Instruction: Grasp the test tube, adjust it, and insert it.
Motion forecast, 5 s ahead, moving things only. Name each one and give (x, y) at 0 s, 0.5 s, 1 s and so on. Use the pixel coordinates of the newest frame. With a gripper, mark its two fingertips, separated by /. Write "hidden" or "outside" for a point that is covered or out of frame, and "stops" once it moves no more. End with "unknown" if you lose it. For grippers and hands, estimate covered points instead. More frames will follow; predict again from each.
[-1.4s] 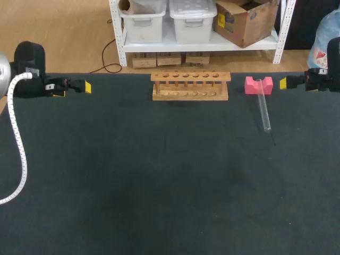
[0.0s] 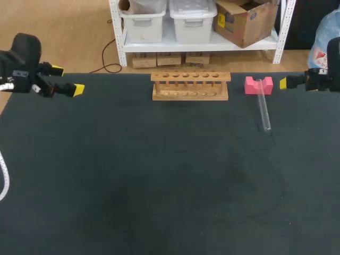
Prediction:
robot's left gripper: (62, 73)/(81, 89) (69, 70)/(77, 92) (80, 68)/(85, 89) (92, 66)/(98, 85) (99, 65)/(105, 83) stops
robot's right gripper: (283, 85)/(307, 87) (282, 85)/(307, 87) (282, 85)/(307, 87) (282, 85)/(307, 87) (282, 85)/(307, 87) (282, 85)/(307, 87) (264, 76)/(290, 73) (261, 76)/(290, 76) (265, 88)/(295, 84) (250, 96)/(280, 92) (246, 98)/(275, 94)

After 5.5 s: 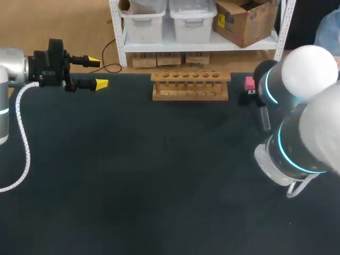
clear glass test tube: (263, 105) (263, 105) (263, 105) (263, 105) (263, 105) (264, 106) (265, 105) (267, 102) (266, 96) (249, 96) (228, 95)
robot's right gripper: (245, 101)/(274, 99) (249, 103)/(276, 100) (249, 104)/(275, 101) (255, 104)/(268, 102) (256, 104)/(267, 102) (259, 104)/(265, 103) (261, 105)/(267, 104) (262, 101)/(268, 101) (265, 92)/(271, 92) (245, 91)/(253, 91) (222, 91)/(229, 91)

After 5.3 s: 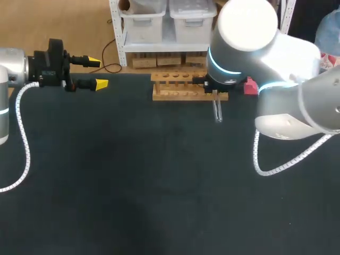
clear glass test tube: (215, 95) (209, 95) (208, 99) (207, 103) (205, 102) (207, 88) (211, 68) (208, 56) (207, 48) (206, 42) (208, 42)
robot's right gripper: (212, 91)/(219, 91) (206, 91)/(213, 91) (205, 94)/(211, 94) (204, 98)/(210, 98) (203, 99)/(210, 98) (200, 81)/(206, 81) (210, 57)/(217, 57) (204, 45)/(211, 46) (207, 39)/(214, 39) (204, 37)/(211, 37) (204, 36)/(211, 36)

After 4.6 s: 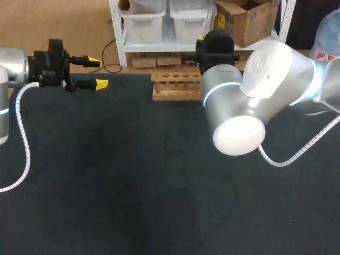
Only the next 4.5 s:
clear glass test tube: (206, 41) (208, 42) (209, 43) (209, 46) (208, 50) (207, 56) (206, 61) (205, 64) stops
robot's right gripper: (203, 37)/(211, 37) (204, 37)/(211, 37) (207, 38)/(214, 37) (207, 40)/(214, 40) (204, 44)/(211, 44) (204, 51)/(211, 51) (204, 57)/(211, 57) (203, 60)/(210, 60) (200, 61)/(212, 62) (190, 62)/(218, 63)

